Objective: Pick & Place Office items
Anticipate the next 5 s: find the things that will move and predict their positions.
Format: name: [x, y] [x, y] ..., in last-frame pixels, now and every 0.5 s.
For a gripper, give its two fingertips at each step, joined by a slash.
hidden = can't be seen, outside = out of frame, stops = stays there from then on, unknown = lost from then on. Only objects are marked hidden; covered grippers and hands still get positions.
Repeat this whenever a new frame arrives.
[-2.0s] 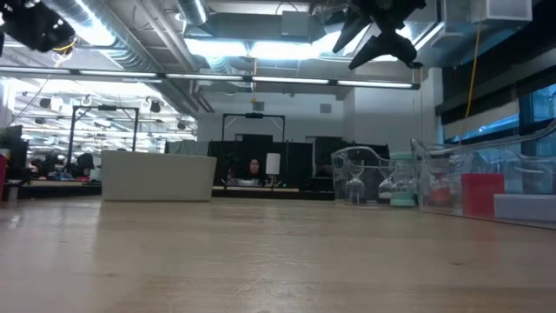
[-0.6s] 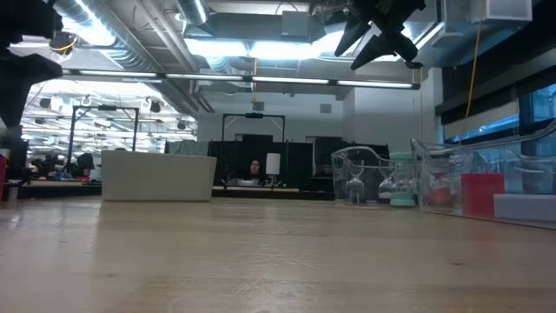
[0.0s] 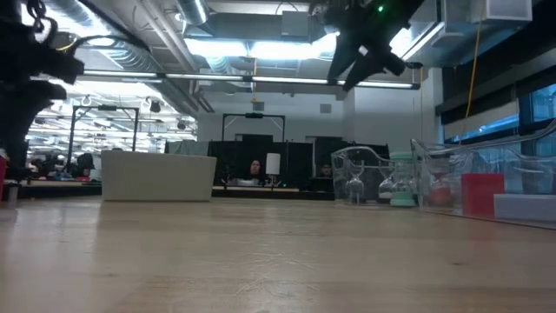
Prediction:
red plastic box: [2, 177] [2, 177] [1, 175] [141, 61] hidden hidden hidden hidden hidden hidden hidden
robot's left gripper: [14, 152]/outside [11, 166]/outside outside [137, 56]/[134, 50] outside outside outside outside outside outside outside
robot's right gripper: [329, 79]/[344, 88] [326, 92]/[341, 99] [326, 92]/[341, 99] [313, 76]/[326, 85] outside outside outside outside outside outside outside

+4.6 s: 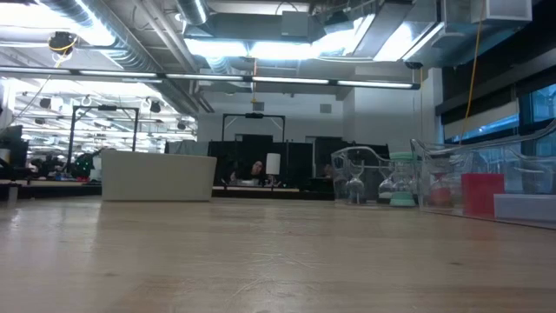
red plastic box: hidden hidden [446, 72] [510, 92] [527, 132] [528, 155] [525, 174] [520, 192] [517, 198] stops
robot's left gripper: outside outside outside outside outside [170, 5]/outside [169, 5]/outside [169, 4]/outside [126, 10]/outside outside outside
robot's right gripper: outside outside [399, 53]/[405, 62] [506, 93]/[515, 95] [538, 134]/[543, 128] [521, 157]/[524, 152] [537, 175]/[539, 169] [529, 178]/[531, 168] [488, 131]/[494, 123] [382, 79]/[398, 81] [370, 72]/[388, 78]

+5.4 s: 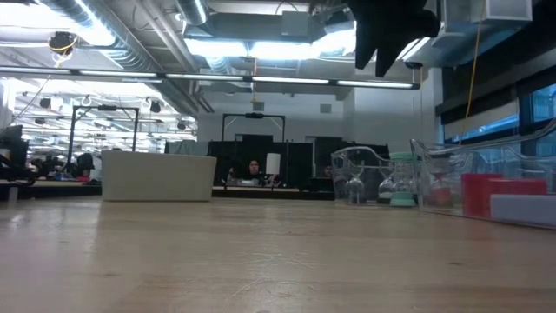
teal office item: hidden hidden hidden hidden [39, 115] [85, 128] [131, 141] [159, 149] hidden hidden hidden
robot's left gripper: outside outside outside outside [101, 69]/[99, 65] [152, 71]/[155, 71] [160, 119]/[163, 119] [163, 159]/[166, 160] [162, 168]/[165, 170] [161, 167]/[166, 171] [174, 131]/[181, 131]
robot's right gripper: [360, 69]/[379, 76] [352, 66]/[372, 75] [350, 66]/[370, 74] [348, 65]/[368, 73] [349, 66]/[365, 72] stops

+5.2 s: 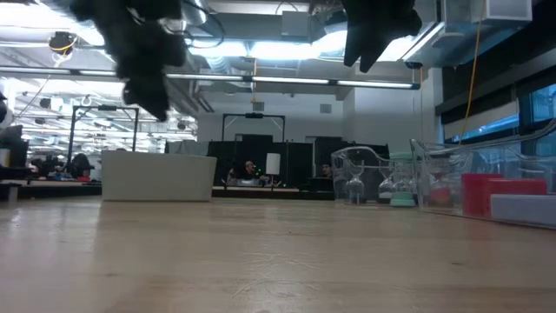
robot's left gripper: [167, 119]/[169, 111] [56, 55]/[25, 22] outside outside outside outside outside outside outside outside outside
robot's right gripper: [348, 66]/[363, 71] [346, 65]/[361, 70] [342, 63]/[360, 70] [329, 57]/[349, 67] [325, 66]/[345, 76] [324, 65]/[345, 76] [323, 65]/[344, 75] [319, 62]/[340, 74] outside/[267, 3] outside outside

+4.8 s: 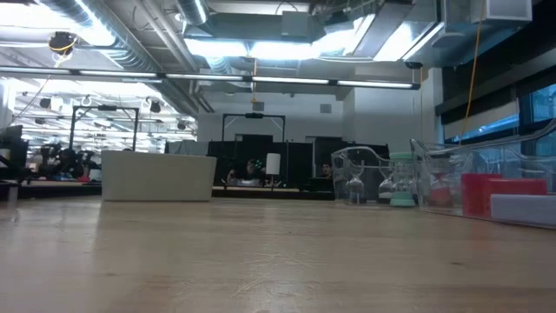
red plastic box: hidden hidden hidden [418, 65] [470, 109] [507, 144] [519, 160] [514, 164] [509, 167] [507, 170] [506, 172]
robot's right gripper: outside outside outside [366, 24]/[373, 30] [474, 119]/[483, 117] [525, 160]/[537, 160] [520, 166]/[533, 165] [491, 162]/[504, 164] [502, 165]/[516, 168] [506, 179]/[520, 179] [507, 174]/[532, 174]

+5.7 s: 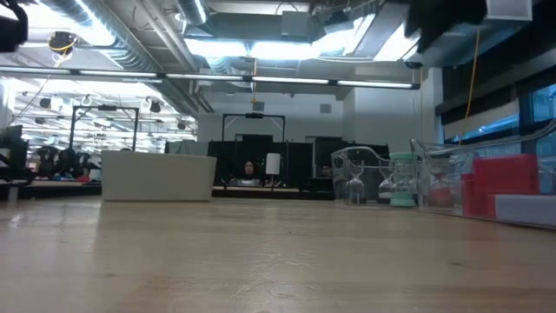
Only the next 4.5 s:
robot's left gripper: outside outside outside outside outside outside [102, 21]/outside [108, 6]/outside [147, 49]/[124, 21] [157, 54]/[137, 34]
robot's right gripper: [409, 42]/[422, 56] [412, 19]/[426, 31] [417, 47]/[429, 66] [415, 37]/[412, 66] [423, 59]/[418, 86] [429, 69]/[420, 94] [424, 76]/[420, 98] [423, 77]/[420, 97] stops

